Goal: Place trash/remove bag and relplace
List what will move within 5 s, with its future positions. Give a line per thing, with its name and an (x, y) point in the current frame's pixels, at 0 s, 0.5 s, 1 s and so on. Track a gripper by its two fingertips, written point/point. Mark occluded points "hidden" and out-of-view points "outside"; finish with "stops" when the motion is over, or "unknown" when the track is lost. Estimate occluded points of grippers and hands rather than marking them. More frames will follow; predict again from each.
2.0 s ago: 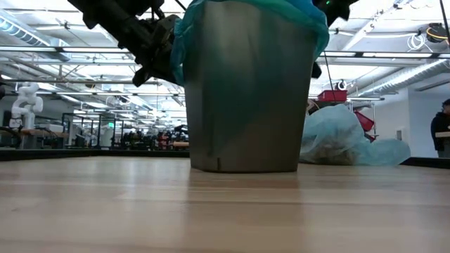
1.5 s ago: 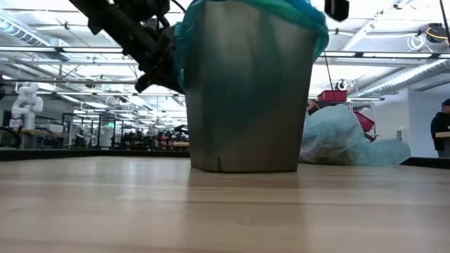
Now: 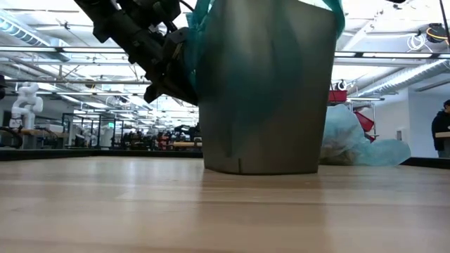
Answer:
gray trash bin: (265, 82) (265, 82) (265, 82) (265, 82) (265, 82) (265, 82) (267, 82) (269, 82) (270, 82) (271, 82) (275, 80)
empty teal bin liner: (262, 30) (262, 30) (264, 31) (269, 39) (268, 39) (268, 39) (270, 39) (272, 39) (273, 39) (274, 39) (278, 39)
robot's left gripper: (197, 104)/(197, 104) (197, 105)/(197, 105) (197, 104)/(197, 104) (197, 104)/(197, 104) (190, 103)/(190, 103) (182, 99)/(182, 99) (197, 73)/(197, 73) (204, 114)/(204, 114) (202, 77)/(202, 77) (208, 77)/(208, 77) (212, 111)/(212, 111)
robot's right gripper: outside outside outside (348, 61)/(348, 61) (334, 56)/(334, 56) outside outside outside outside outside outside

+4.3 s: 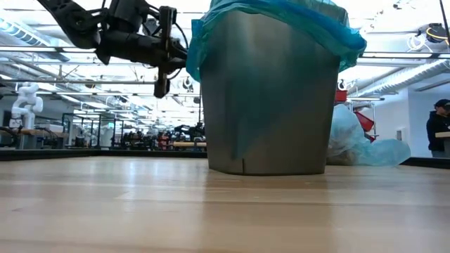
gray trash bin: (271, 82) (273, 81) (276, 80) (276, 80) (276, 80) (244, 82) (243, 82) (238, 81) (218, 77) (211, 76) (211, 76)
empty teal bin liner: (274, 39) (276, 39) (279, 39) (279, 38) (279, 38) (243, 37) (242, 37) (238, 36) (218, 31) (212, 29) (212, 29)
robot's left gripper: (203, 63)/(203, 63) (212, 94)/(212, 94) (211, 118)/(211, 118) (191, 94)/(191, 94) (174, 56)/(174, 56) (167, 50)/(167, 50) (167, 41)/(167, 41) (167, 38)/(167, 38) (162, 38)/(162, 38) (154, 25)/(154, 25) (148, 30)/(148, 30)
robot's right gripper: outside outside outside (364, 9)/(364, 9) (366, 35)/(366, 35) (302, 1)/(302, 1) (310, 29)/(310, 29) (268, 53)/(268, 53) (256, 70)/(256, 70) (256, 61)/(256, 61) outside

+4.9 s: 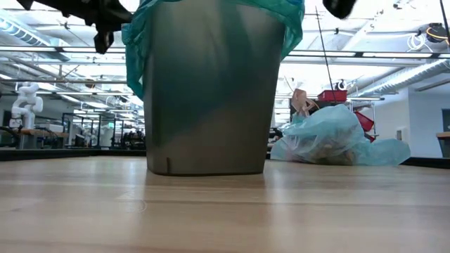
robot's left gripper: (146, 30)/(146, 30) (172, 31)/(172, 31) (147, 51)/(147, 51) (139, 84)/(139, 84) (130, 90)/(130, 90) (124, 60)/(124, 60) (115, 70)/(115, 70) stops
robot's right gripper: outside (328, 26)/(328, 26) (355, 50)/(355, 50) (354, 73)/(354, 73) (358, 73)/(358, 73) (359, 65)/(359, 65) (364, 73)/(364, 73) (361, 72)/(361, 72) stops

